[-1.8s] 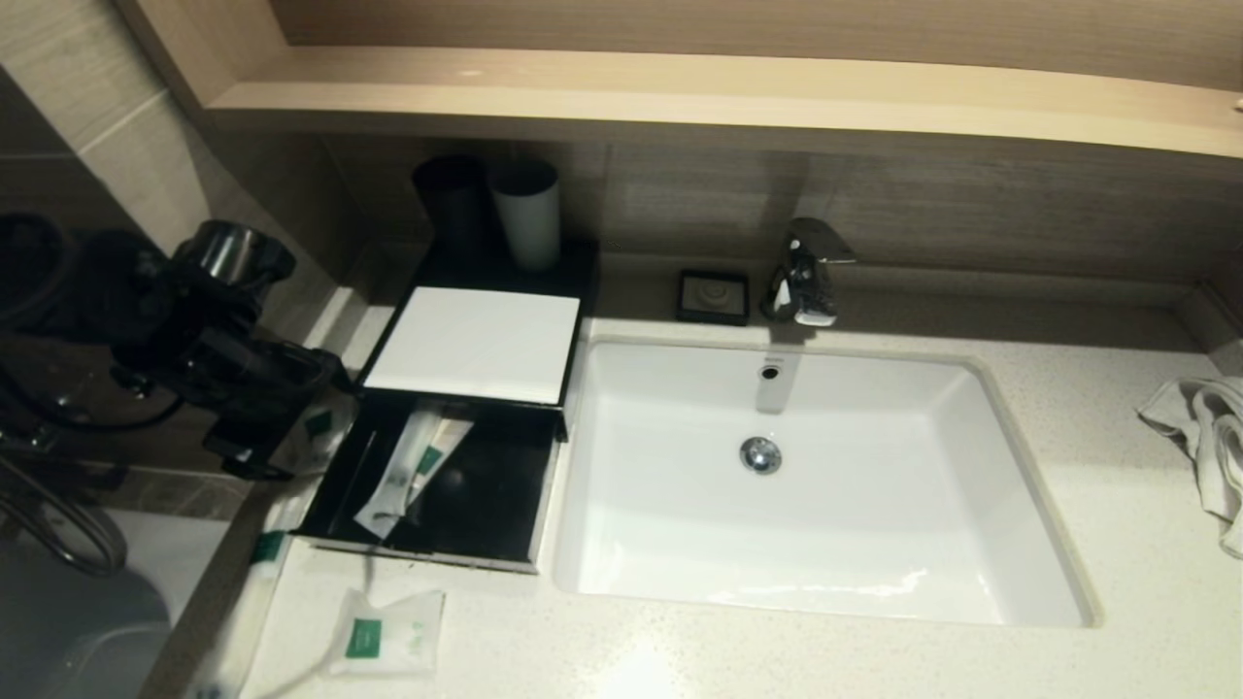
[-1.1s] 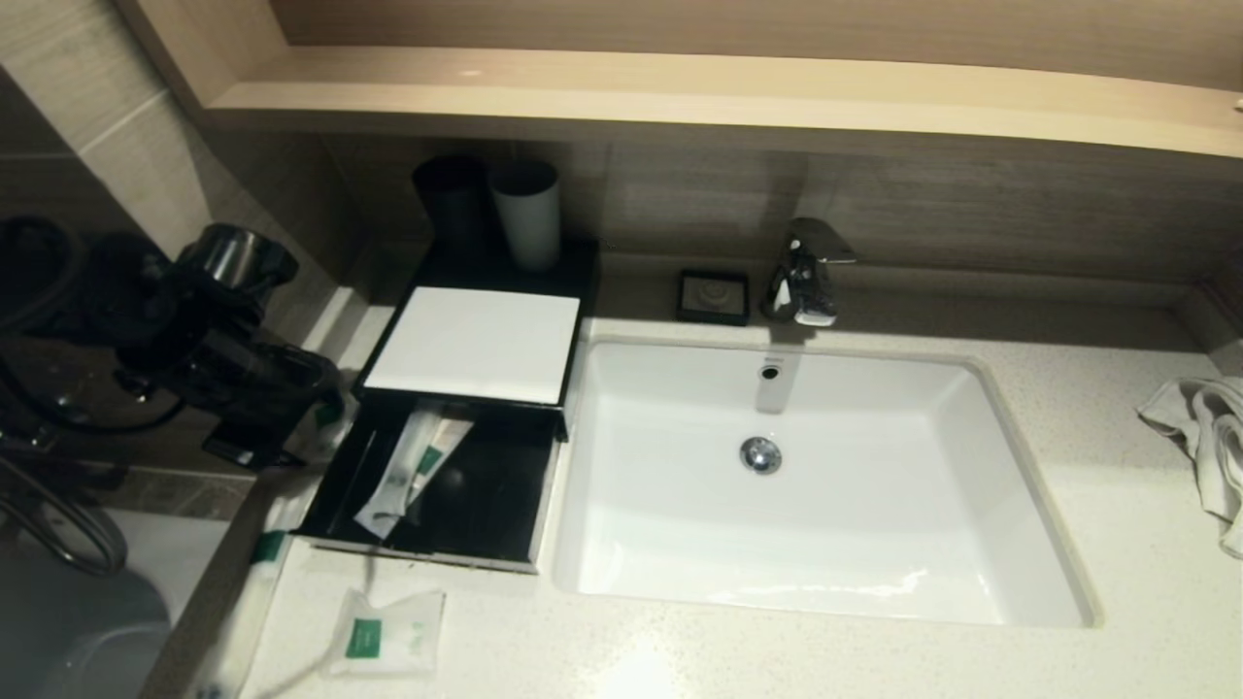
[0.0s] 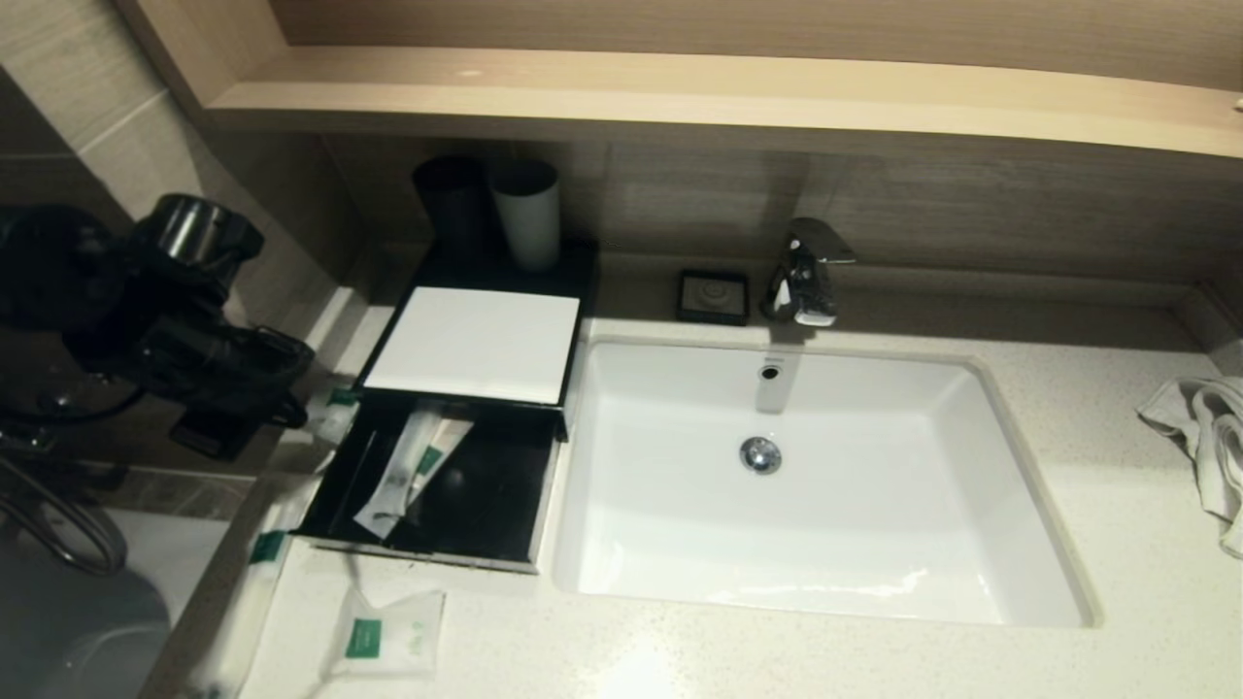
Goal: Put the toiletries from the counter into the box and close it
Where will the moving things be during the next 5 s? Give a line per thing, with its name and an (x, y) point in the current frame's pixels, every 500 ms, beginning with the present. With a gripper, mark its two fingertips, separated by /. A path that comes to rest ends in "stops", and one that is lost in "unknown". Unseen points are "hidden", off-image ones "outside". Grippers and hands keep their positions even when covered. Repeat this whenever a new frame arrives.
robot's left gripper: (290, 421)/(291, 419) (274, 399)/(276, 397) (290, 397)/(292, 394) (307, 413)/(309, 411) (278, 408)/(280, 405) (259, 457)/(291, 414) (265, 493)/(320, 420) (269, 497)/(331, 414) (273, 495)/(336, 409) (285, 480)/(328, 422) (306, 455)/(308, 453)

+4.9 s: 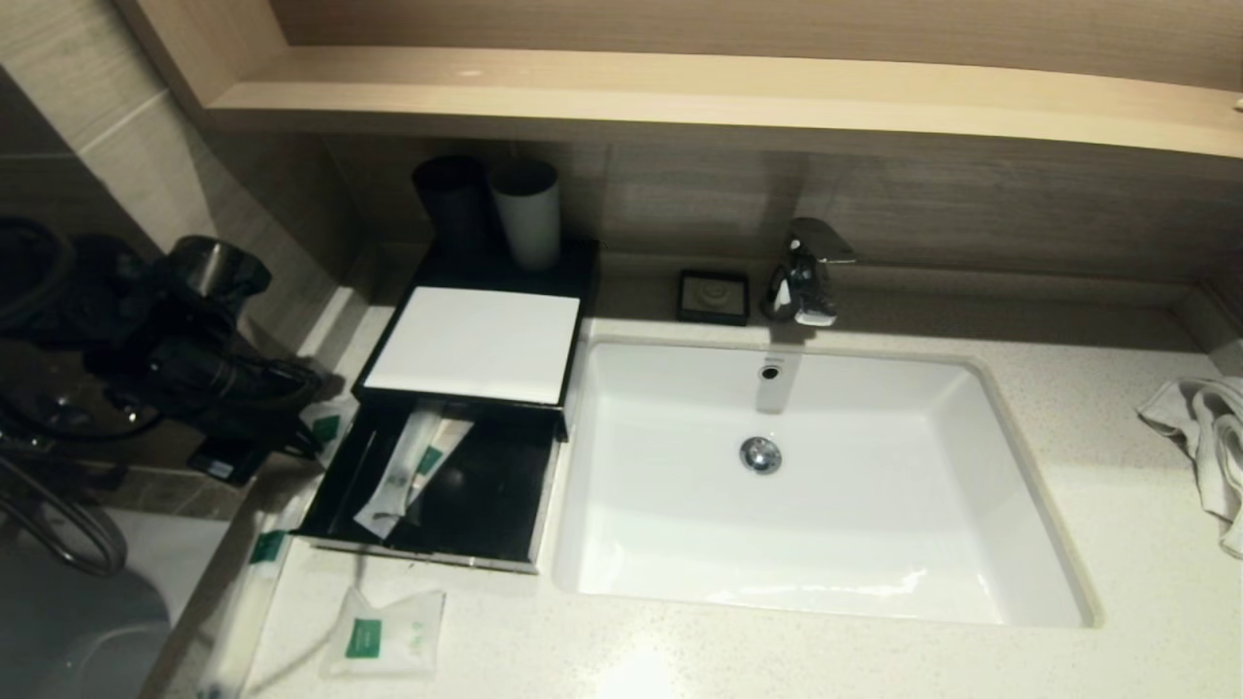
white sachet with green label: (326, 431) (314, 415) (302, 399) (323, 402) (391, 431) (451, 460) (476, 475) (493, 482) (500, 477) stops
robot's left gripper: (306, 454)/(308, 452) (299, 447)/(300, 445) (270, 417)/(272, 414) (266, 409)/(267, 406) (357, 440)/(359, 438) (423, 480)/(426, 478) (446, 497)/(449, 496) (455, 492)/(458, 490) (468, 489)/(470, 487) (474, 486)/(477, 484) (450, 504)/(503, 461)

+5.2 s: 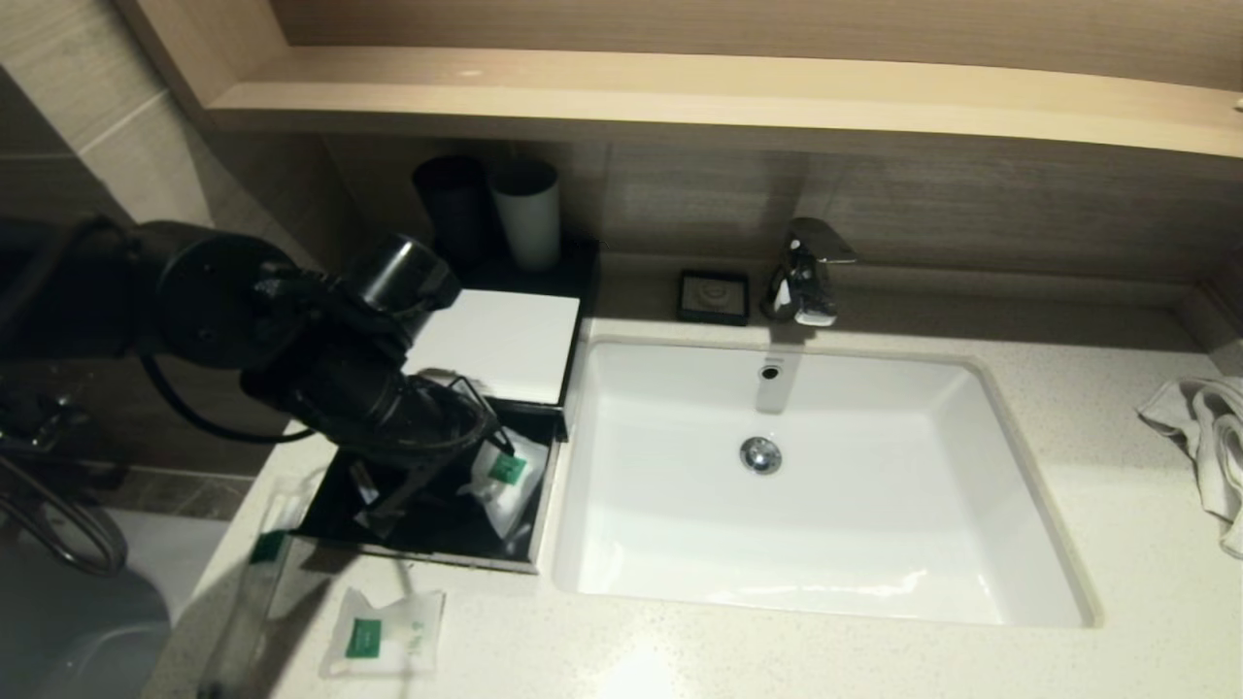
robot's left gripper: (441, 503)/(506, 451) (410, 494)/(489, 434) (383, 515)/(386, 513) (316, 620)/(319, 618) (307, 680)/(310, 680) (319, 692)/(322, 692) (349, 665)/(351, 665) (352, 662)/(355, 663) (365, 645)/(368, 645) (362, 641)/(365, 641) (363, 631)/(374, 633)

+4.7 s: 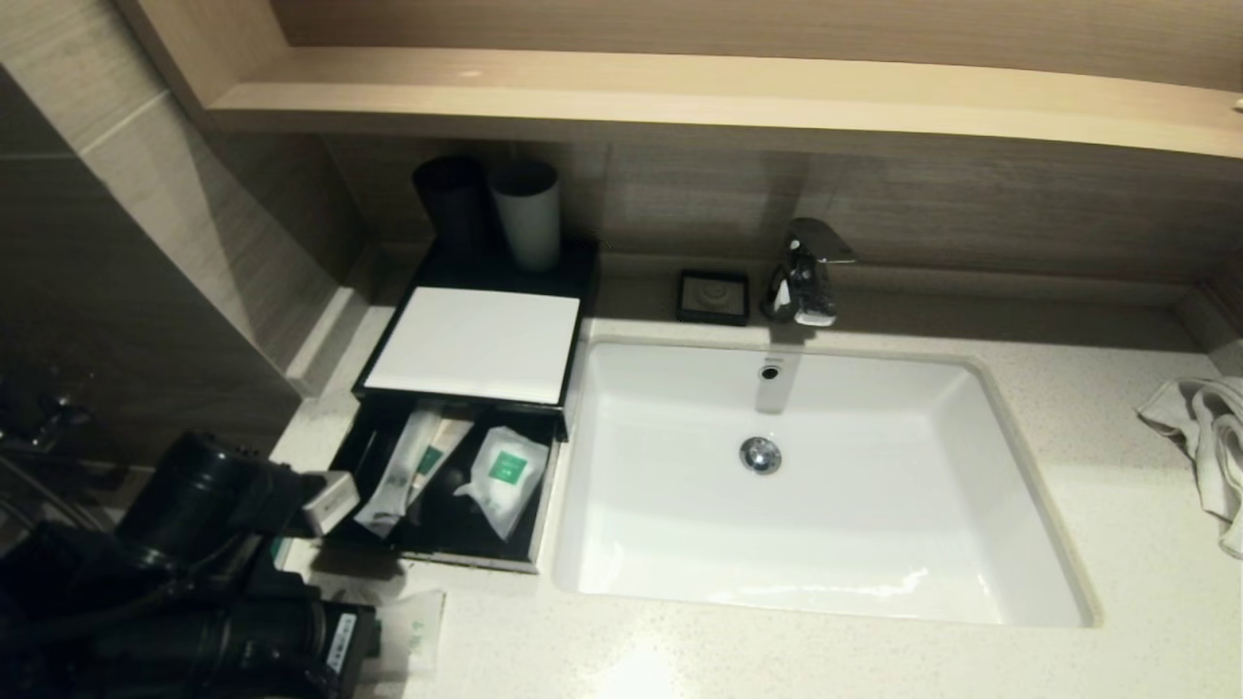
white sachet with green label: (386, 635) (386, 635) (386, 635) (386, 635) (386, 635) (387, 635) (390, 637) (397, 636) (402, 625) (403, 587) (411, 529)
robot's left gripper: (366, 635)/(368, 635) (349, 628)/(388, 635) (331, 630)/(414, 644) (327, 628)/(425, 644) (324, 631)/(429, 649) (321, 633)/(428, 653) (324, 630)/(430, 651) (349, 633)/(408, 644) (372, 630)/(379, 631) (363, 586)/(368, 586) (368, 537)/(373, 537)

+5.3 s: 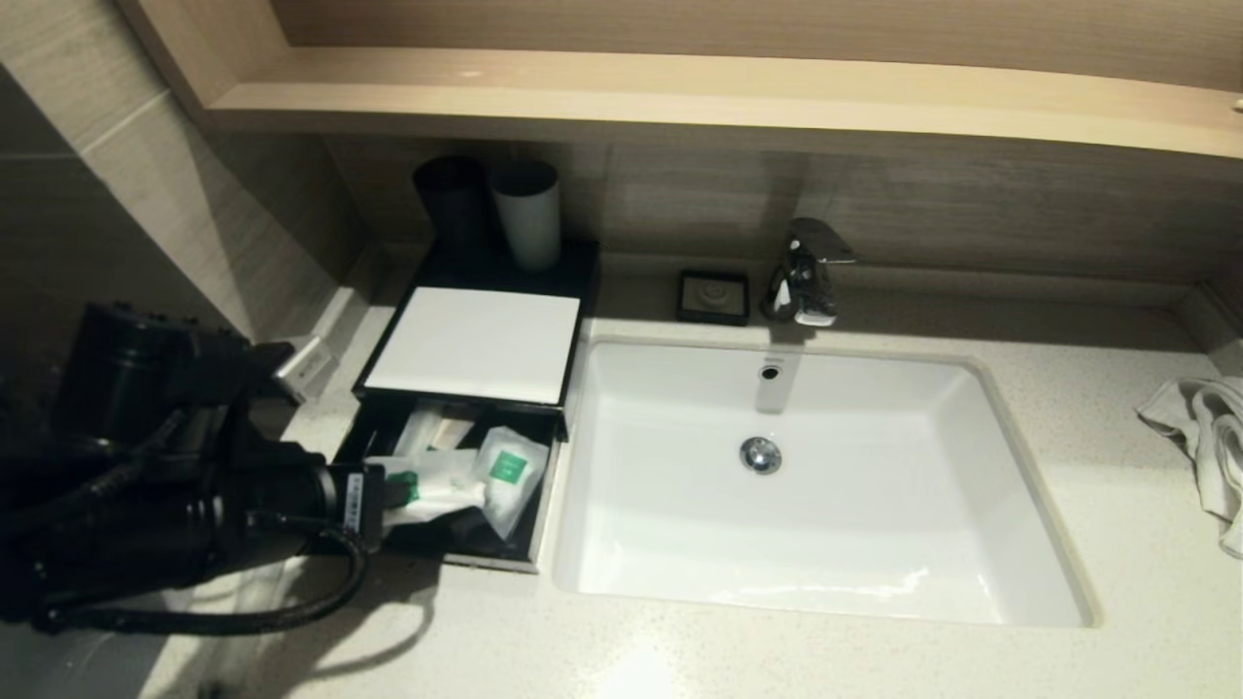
white sachet with green label: (425, 485) (477, 460) (494, 443) (497, 435) stops
robot's left gripper: (390, 490)/(395, 491) (444, 464)/(448, 464) (469, 452)/(473, 452) (471, 436)/(475, 436) (474, 435)/(478, 435) (464, 429)/(479, 429) (433, 425)/(497, 422) (397, 430)/(485, 428) (364, 439)/(416, 438) (296, 463)/(299, 463) (239, 538)/(242, 538)

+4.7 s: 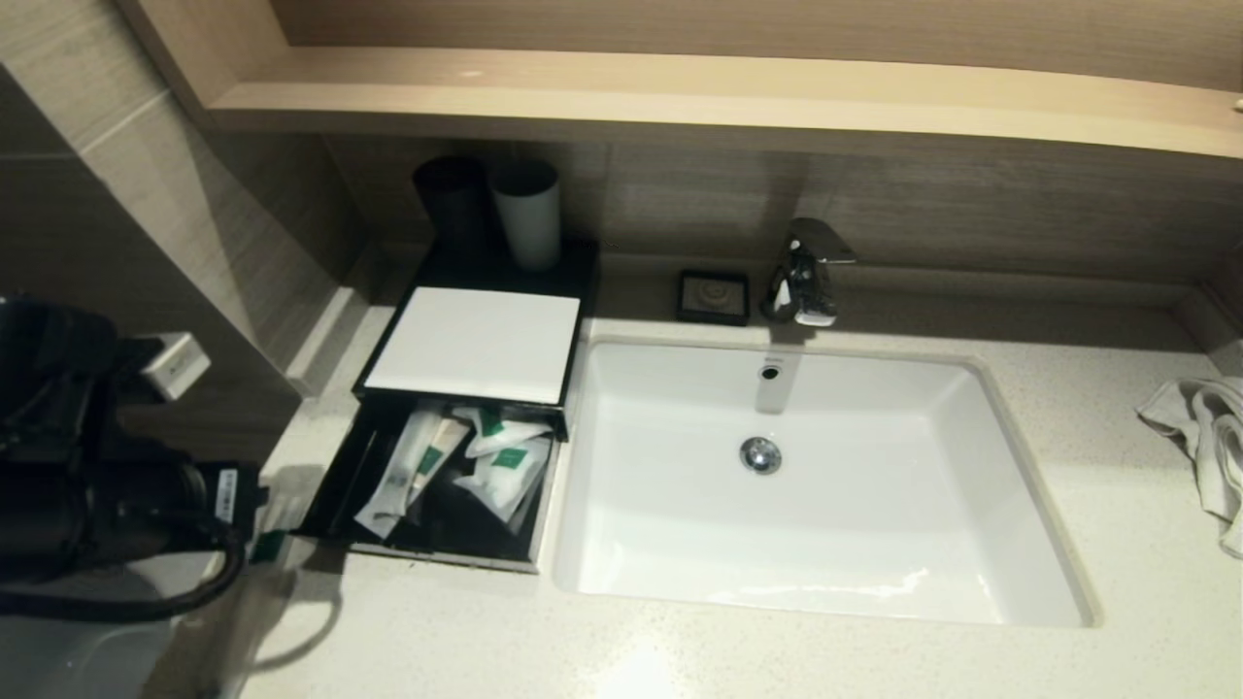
robot's left gripper: (252, 494)/(255, 494) (230, 568)/(233, 568) (214, 583)/(217, 583) (209, 609)/(212, 609) (218, 614)/(220, 614) (218, 608)/(238, 610) (188, 606)/(266, 611) (182, 607)/(280, 613) (180, 611)/(286, 617) stops

